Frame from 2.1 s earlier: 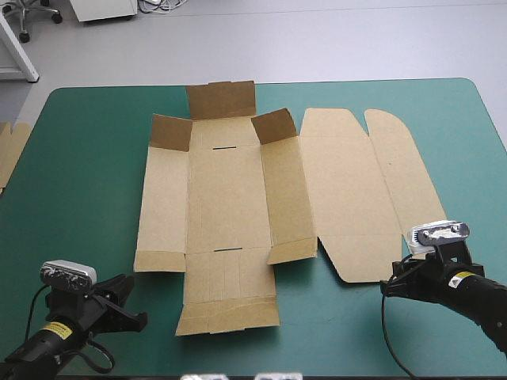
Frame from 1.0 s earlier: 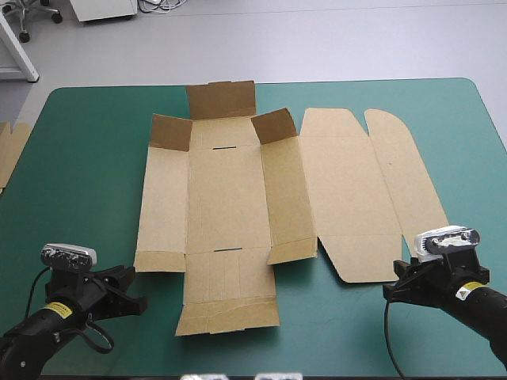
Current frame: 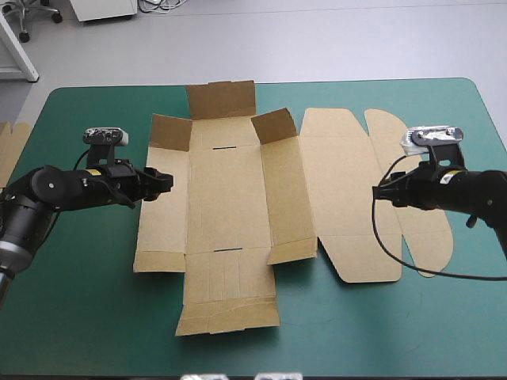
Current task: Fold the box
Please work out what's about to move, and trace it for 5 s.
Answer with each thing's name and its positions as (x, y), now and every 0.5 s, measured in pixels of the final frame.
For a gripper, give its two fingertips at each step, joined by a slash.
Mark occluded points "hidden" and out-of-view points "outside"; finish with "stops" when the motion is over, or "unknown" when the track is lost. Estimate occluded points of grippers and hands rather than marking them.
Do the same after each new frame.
brown cardboard box: (280, 204) (280, 204) (280, 204) (280, 204) (281, 204) (283, 204) (282, 210) (277, 230) (258, 237) (226, 226) (242, 235)
left gripper: (166, 176)/(167, 181) (145, 186)/(140, 193) (152, 200)/(146, 206) (159, 214)/(153, 219) (164, 218)/(159, 222) (168, 215)/(165, 219) (167, 214)/(166, 218) (160, 207)/(158, 210) (153, 176)/(150, 177) (149, 132)/(147, 129) (175, 127)/(174, 122)
right gripper: (390, 180)/(392, 175) (379, 167)/(381, 161) (377, 169)/(380, 163) (375, 172)/(378, 165) (375, 173)/(378, 165) (375, 173)/(378, 165) (375, 173)/(378, 165) (375, 173)/(378, 165) (375, 173)/(378, 166) (376, 174)/(379, 167) (398, 168)/(401, 162)

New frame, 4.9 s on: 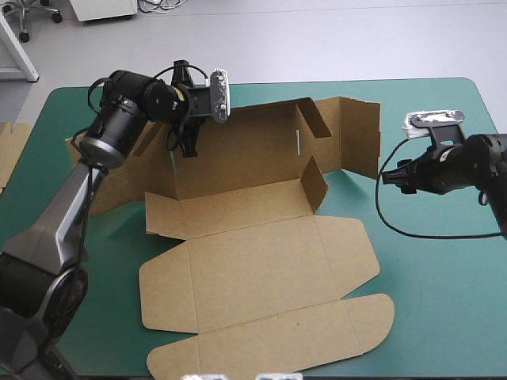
brown cardboard box: (241, 233) (252, 250) (258, 257) (263, 265) (267, 267) (264, 267) stops
left gripper: (174, 122)/(173, 117) (179, 167)/(179, 162) (194, 178)/(194, 172) (210, 189)/(210, 182) (220, 186)/(220, 181) (224, 185)/(224, 179) stops
right gripper: (396, 168)/(399, 162) (412, 169)/(415, 163) (397, 133)/(400, 127) (382, 96)/(384, 90) (365, 114)/(367, 109) (364, 143)/(365, 137) (364, 161)/(365, 155) (355, 174)/(356, 167) (356, 187)/(358, 180) (340, 211)/(342, 204) (360, 202)/(362, 196)

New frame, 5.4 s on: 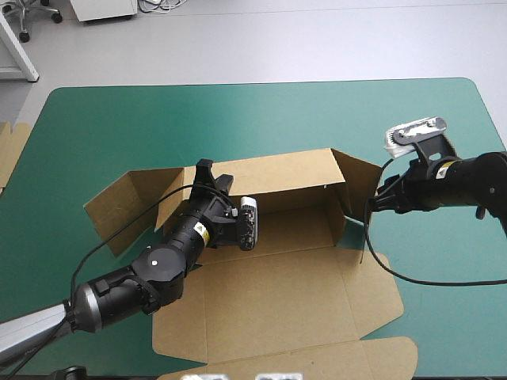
brown cardboard box: (262, 268) (263, 267) (263, 267) (261, 268) (260, 268) (260, 268) (259, 268) (258, 268) (257, 268) (253, 268) (251, 266)
right gripper: (378, 194)/(380, 188) (376, 160)/(378, 153) (364, 162)/(365, 156) (359, 190)/(360, 183) (348, 212)/(347, 207) (340, 214)/(338, 208) (331, 213)/(329, 207) (322, 212)/(320, 206) (317, 198)/(331, 195) (324, 195)/(333, 194) (324, 193)/(331, 192)

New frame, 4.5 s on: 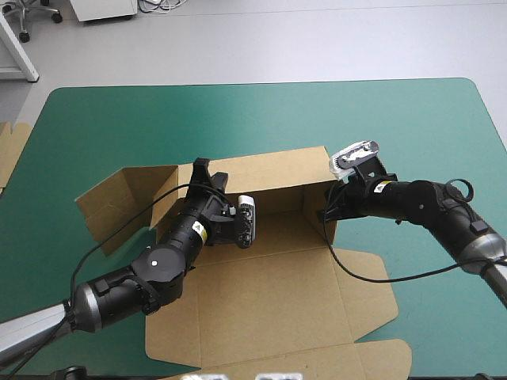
brown cardboard box: (253, 268) (251, 266) (250, 263) (258, 264) (272, 261) (286, 256) (297, 250) (301, 247) (300, 242) (299, 237) (299, 237)
left gripper: (220, 182)/(220, 176) (230, 191)/(231, 173) (265, 204)/(254, 175) (219, 157)/(201, 137) (122, 153)/(113, 140) (73, 175)/(71, 168) (86, 191)/(83, 186) (88, 192)/(85, 187) stops
right gripper: (324, 196)/(333, 194) (324, 194)/(331, 192) (329, 191)/(335, 190) (334, 189)/(340, 187) (343, 183)/(349, 181) (356, 174)/(363, 173) (362, 160)/(368, 159) (355, 146)/(362, 144) (364, 140)/(370, 135) (372, 133)/(378, 126) (358, 143)/(365, 139)

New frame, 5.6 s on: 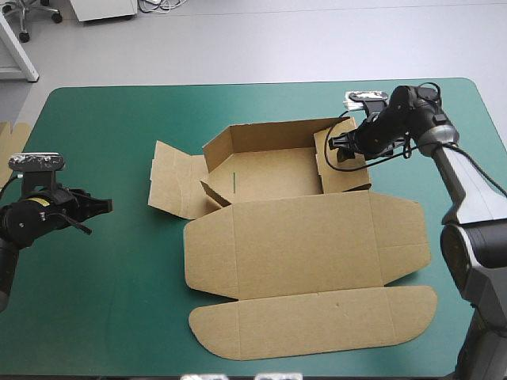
brown cardboard box: (299, 237) (299, 233) (299, 230) (294, 207) (288, 185) (286, 169) (291, 175) (289, 188) (308, 196) (318, 199) (326, 202)
left gripper: (90, 196)/(87, 192) (90, 196)/(87, 192) (91, 196)/(88, 191) (113, 187)/(109, 181) (135, 177)/(131, 171) (161, 173)/(158, 167) (155, 153)/(152, 147) (147, 149)/(146, 143) (173, 153)/(172, 147) (197, 150)/(197, 144) (216, 147)/(215, 141)
right gripper: (338, 158)/(347, 157) (343, 151)/(352, 149) (348, 144)/(357, 142) (368, 121)/(377, 119) (387, 98)/(397, 96) (398, 85)/(409, 83) (398, 89)/(408, 87) (403, 95)/(414, 94) (396, 108)/(406, 106) (395, 112)/(405, 110) (391, 112)/(401, 111)

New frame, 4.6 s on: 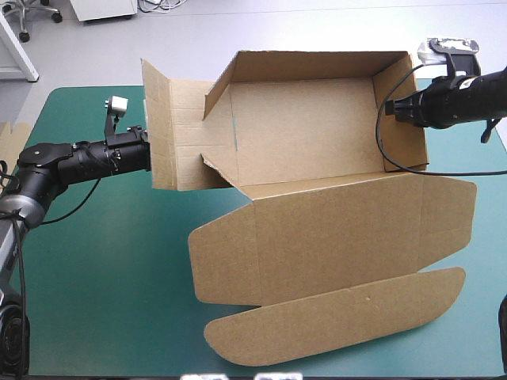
brown cardboard box: (320, 199) (328, 202) (337, 202) (326, 207) (328, 213) (308, 222) (299, 231) (291, 239) (279, 243) (271, 243) (270, 241)
left gripper: (201, 150)/(200, 144) (219, 147)/(218, 141) (239, 148)/(239, 141) (234, 135)/(239, 127) (234, 144)/(243, 138) (225, 149)/(237, 144) (218, 152)/(229, 151) (211, 157)/(220, 158) (208, 159)/(216, 160) (206, 161)/(213, 161) (203, 162)/(211, 163)
right gripper: (394, 112)/(405, 111) (391, 113)/(401, 111) (393, 119)/(404, 117) (384, 121)/(394, 119) (379, 123)/(389, 122) (366, 131)/(376, 129) (354, 139)/(363, 138) (346, 151)/(355, 149) (339, 159)/(348, 158) (333, 163)/(342, 162) (329, 161)/(337, 160)

